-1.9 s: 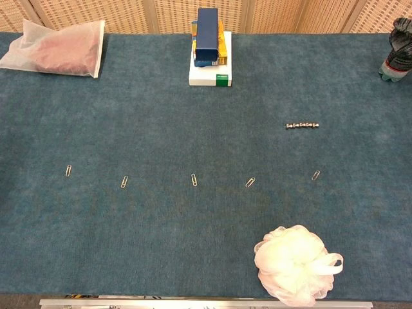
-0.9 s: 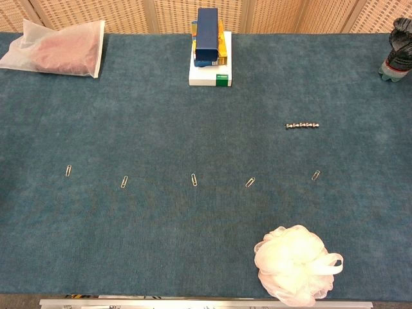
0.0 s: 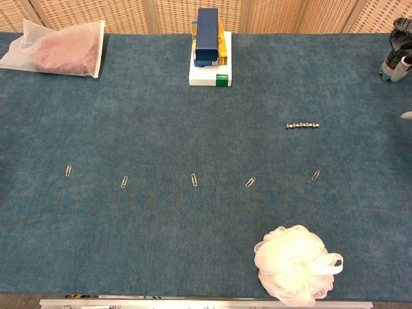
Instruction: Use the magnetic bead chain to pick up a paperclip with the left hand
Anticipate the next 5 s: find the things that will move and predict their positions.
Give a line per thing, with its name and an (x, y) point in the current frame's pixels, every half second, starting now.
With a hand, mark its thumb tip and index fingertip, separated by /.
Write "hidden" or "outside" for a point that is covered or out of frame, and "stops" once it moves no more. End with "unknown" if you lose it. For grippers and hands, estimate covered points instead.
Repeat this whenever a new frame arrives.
silver magnetic bead chain: (303, 126) (303, 126) (303, 126) (303, 126) (303, 126) (303, 126) (303, 126) (302, 126) (305, 125) (323, 125) (339, 144)
right robot hand: (402, 117)/(394, 80) (373, 124)/(368, 99) (347, 125)/(344, 108) (328, 126)/(324, 113) (317, 126)/(315, 116) (315, 129)/(312, 120) (314, 129)/(311, 121) (312, 129)/(309, 122) (315, 125)/(312, 119) (334, 122)/(330, 117) (351, 142)/(347, 136)

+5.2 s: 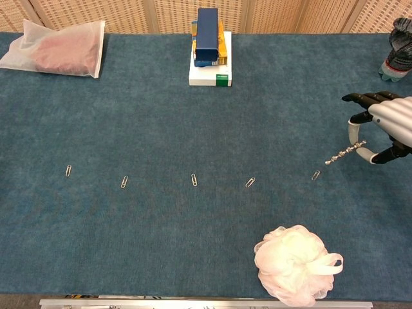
silver magnetic bead chain: (346, 152) (339, 167) (339, 167) (323, 159) (291, 131) (245, 98) (199, 85) (164, 97) (160, 123) stops
silver paperclip: (315, 175) (315, 175) (319, 174) (305, 167) (273, 140) (228, 109) (184, 96) (158, 109) (166, 132) (169, 127) (169, 127)
right robot hand: (358, 150)/(354, 144) (350, 164)/(346, 158) (350, 164)/(346, 158) (335, 156)/(332, 150) (302, 127)/(298, 121) (255, 93)/(251, 88) (208, 79)/(205, 74) (163, 77)/(155, 63) (164, 80)/(145, 43) (212, 76)/(185, 10) (325, 63)/(314, 0)

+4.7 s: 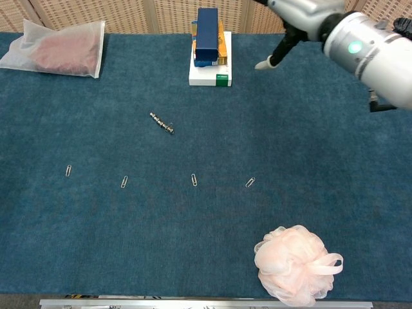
left robot hand: outside (42, 128)/(58, 105) (82, 117)/(102, 103) (108, 113)/(129, 100) (122, 115)/(134, 110) (133, 128)/(146, 111) (145, 123)/(155, 108) (149, 126)/(158, 113) (150, 126)/(160, 114) stops
right robot hand: (256, 67)/(236, 0) (371, 61)/(367, 0) outside outside outside outside outside outside outside outside outside

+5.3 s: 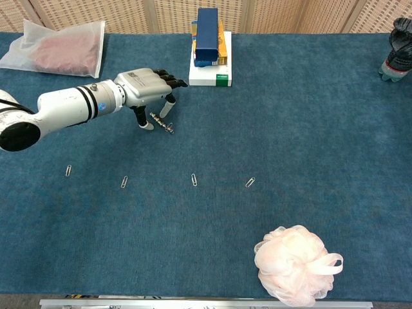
silver magnetic bead chain: (162, 123) (162, 123) (162, 123) (162, 123) (161, 124) (159, 124) (155, 122) (144, 118) (130, 124) (114, 144) (110, 161)
silver paperclip: (169, 127) (169, 127) (169, 127) (169, 127) (169, 127) (167, 129) (164, 129) (156, 124) (143, 130) (127, 149) (123, 165)
left robot hand: (153, 128)/(162, 117) (155, 124)/(162, 117) (156, 124)/(162, 117) (155, 125)/(161, 118) (154, 126)/(159, 119) (153, 126)/(156, 119) (149, 124)/(150, 117) (139, 121)/(138, 114) (124, 128)/(123, 121) (108, 149)/(106, 141) (104, 165)/(102, 158)

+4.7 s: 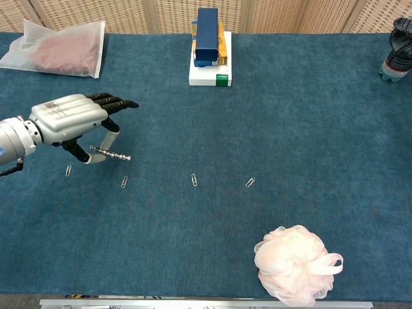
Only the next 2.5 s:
silver magnetic bead chain: (111, 153) (110, 166) (109, 173) (105, 169) (83, 139) (45, 137)
silver paperclip: (124, 157) (123, 170) (121, 177) (118, 172) (97, 141) (57, 141)
silver paperclip: (124, 182) (124, 182) (124, 182) (122, 176) (102, 145) (54, 143)
left robot hand: (104, 158)/(102, 150) (104, 170)/(102, 163) (103, 177)/(101, 170) (100, 173)/(98, 166) (78, 144)/(75, 137) (31, 127)/(44, 97)

